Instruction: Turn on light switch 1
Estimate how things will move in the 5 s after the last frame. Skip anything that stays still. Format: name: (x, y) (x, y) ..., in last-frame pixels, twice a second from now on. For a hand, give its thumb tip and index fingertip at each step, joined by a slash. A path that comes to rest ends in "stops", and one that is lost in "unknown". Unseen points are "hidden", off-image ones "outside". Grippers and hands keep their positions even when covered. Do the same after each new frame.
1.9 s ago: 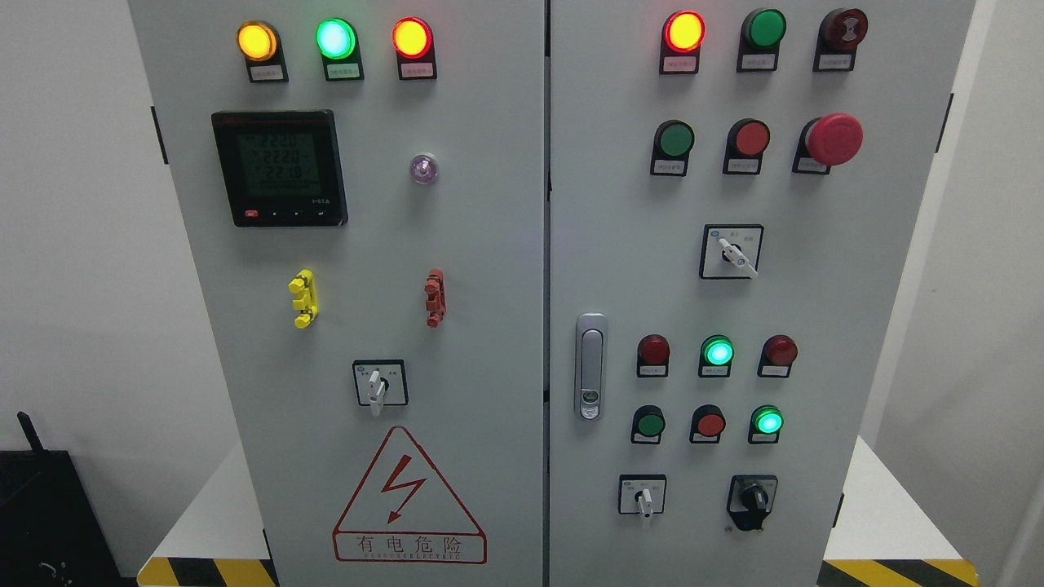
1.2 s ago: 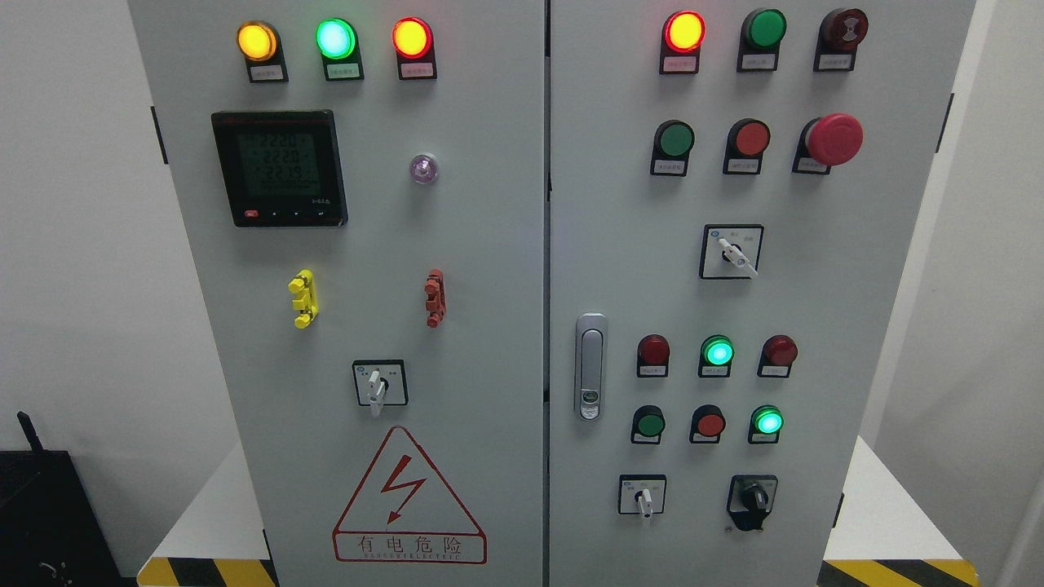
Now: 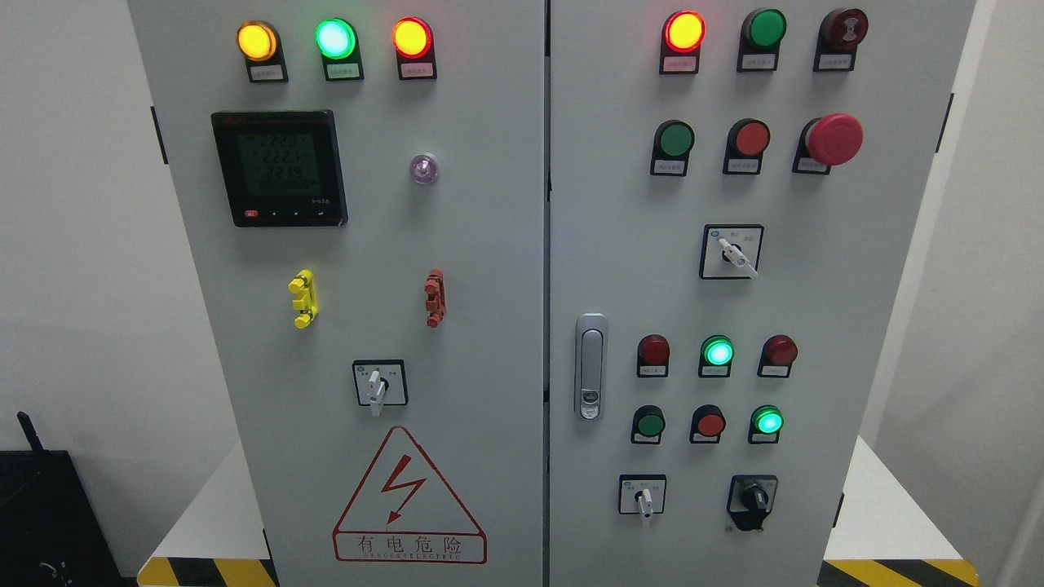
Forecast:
five-fingered robot hand: outside outside outside outside (310, 585)/(285, 564) (344, 540)/(318, 530) (369, 515)/(342, 508) (394, 490)/(365, 486) (395, 464)/(366, 464) (391, 441)/(362, 444) (389, 431)/(359, 435)

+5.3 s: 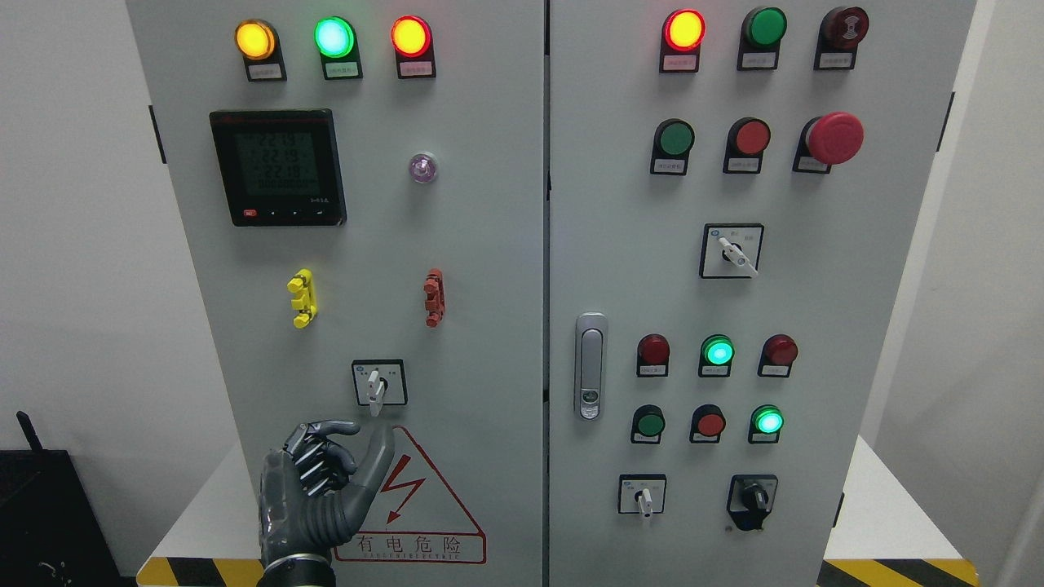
five-fingered robot hand: (387, 426)/(357, 429) (380, 413)/(352, 419) (382, 404)/(353, 410) (385, 398)/(358, 407) (388, 394)/(362, 403) (392, 392)/(365, 401) (394, 391)/(367, 401) (395, 390)/(367, 401) stops

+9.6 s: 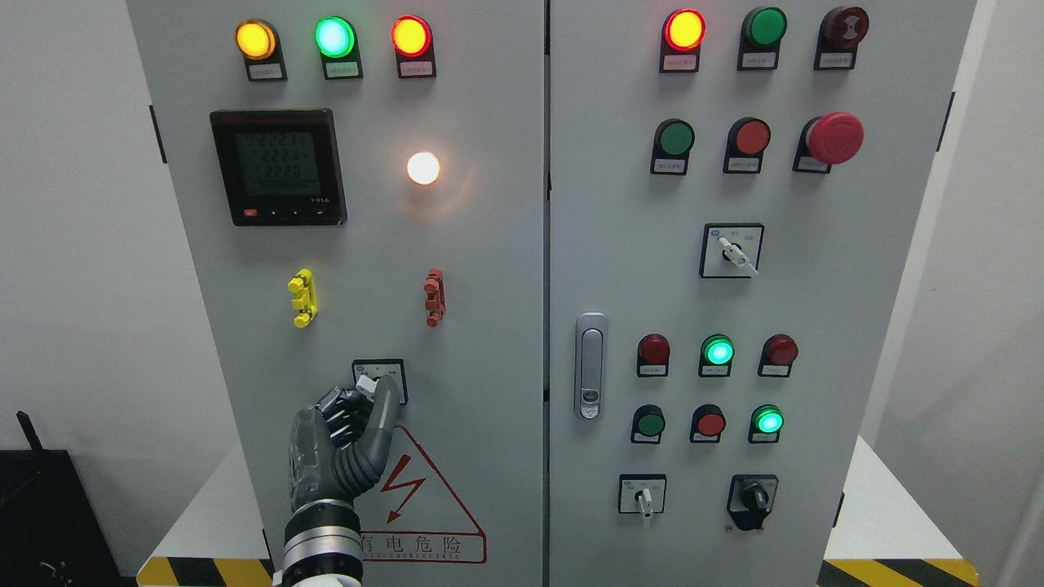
five-fingered robot hand: (387, 377)/(369, 403) (390, 375)/(370, 403) (393, 377)/(372, 405) (394, 381)/(374, 410) (390, 393)/(374, 420) (387, 406)/(374, 430) outside outside outside outside outside

